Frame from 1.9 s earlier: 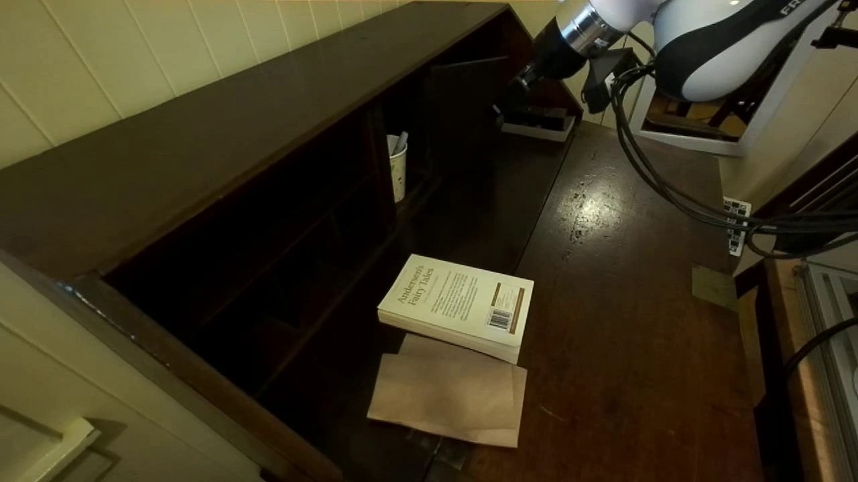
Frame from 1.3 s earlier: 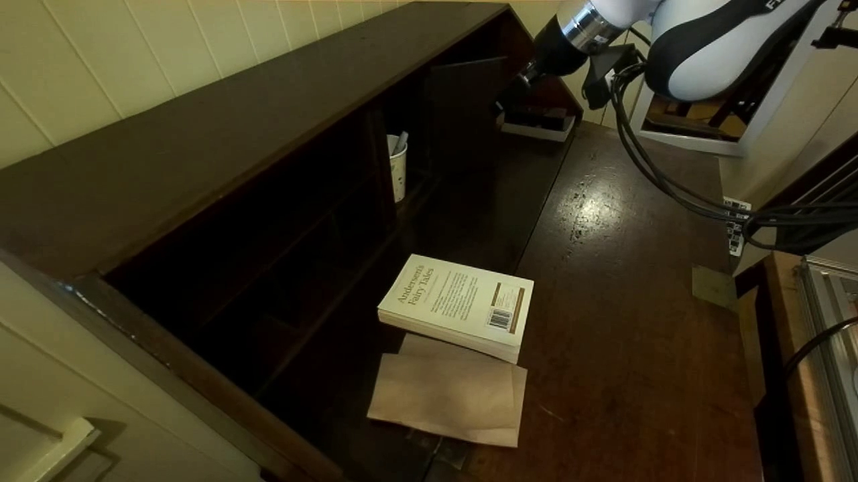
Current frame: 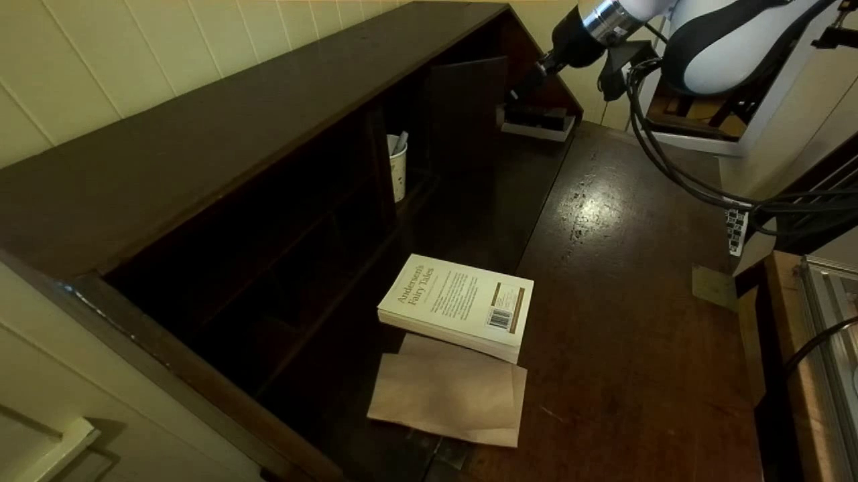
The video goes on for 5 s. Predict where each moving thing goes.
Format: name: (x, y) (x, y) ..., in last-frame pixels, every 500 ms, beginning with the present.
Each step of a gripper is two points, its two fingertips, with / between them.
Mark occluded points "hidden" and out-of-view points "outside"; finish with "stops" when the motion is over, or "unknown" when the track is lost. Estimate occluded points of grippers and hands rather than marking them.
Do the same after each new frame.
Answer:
gripper: (531, 80)/(506, 99) (527, 90)/(508, 113) (538, 72)/(517, 90) (540, 39)/(516, 50) (539, 38)/(515, 48) (531, 52)/(509, 63) (533, 50)/(513, 62) (531, 48)/(514, 60) (527, 41)/(512, 50) (515, 39)/(503, 43) (508, 52)/(499, 52)

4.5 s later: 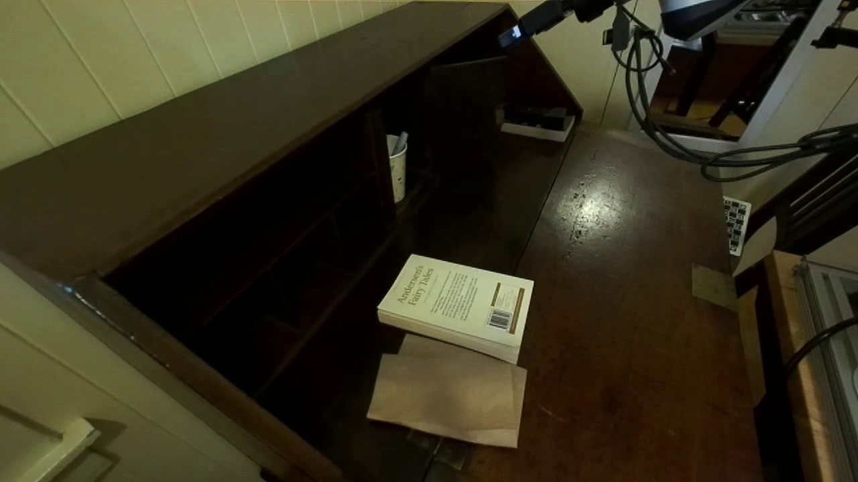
gripper: (514, 40)/(502, 43) (508, 52)/(499, 52) (510, 56)/(502, 55) (515, 64)/(506, 64) (515, 67)/(506, 70) (524, 63)/(512, 67) (523, 59)/(506, 66) (499, 62)/(484, 69) (493, 72)/(480, 79) (493, 78)/(482, 82) (478, 86)/(469, 89)

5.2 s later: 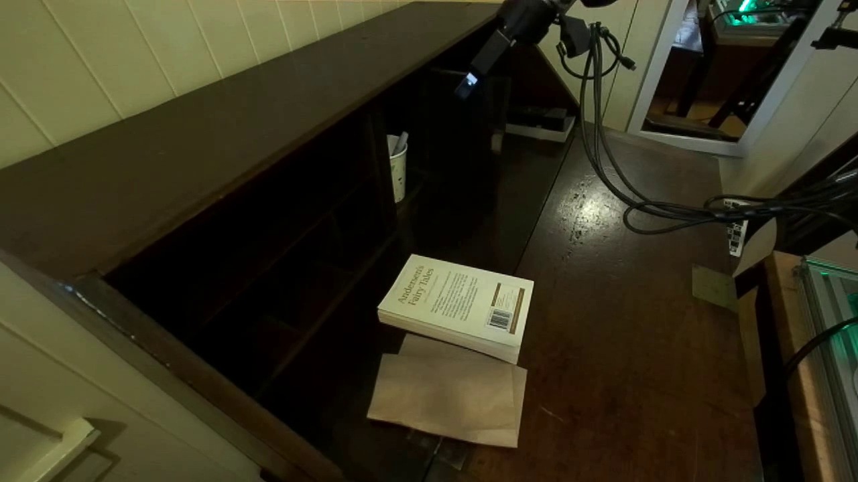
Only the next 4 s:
small dark wooden cabinet door: (466, 129) (450, 139) (438, 140) (426, 142) stops
gripper: (469, 92)/(461, 96) (454, 102)/(447, 106) (441, 111)/(437, 117) (425, 120)/(420, 125) (422, 120)/(415, 126) (434, 106)/(426, 114) (449, 98)/(436, 113) (487, 89)/(470, 101) (517, 80)/(500, 88)

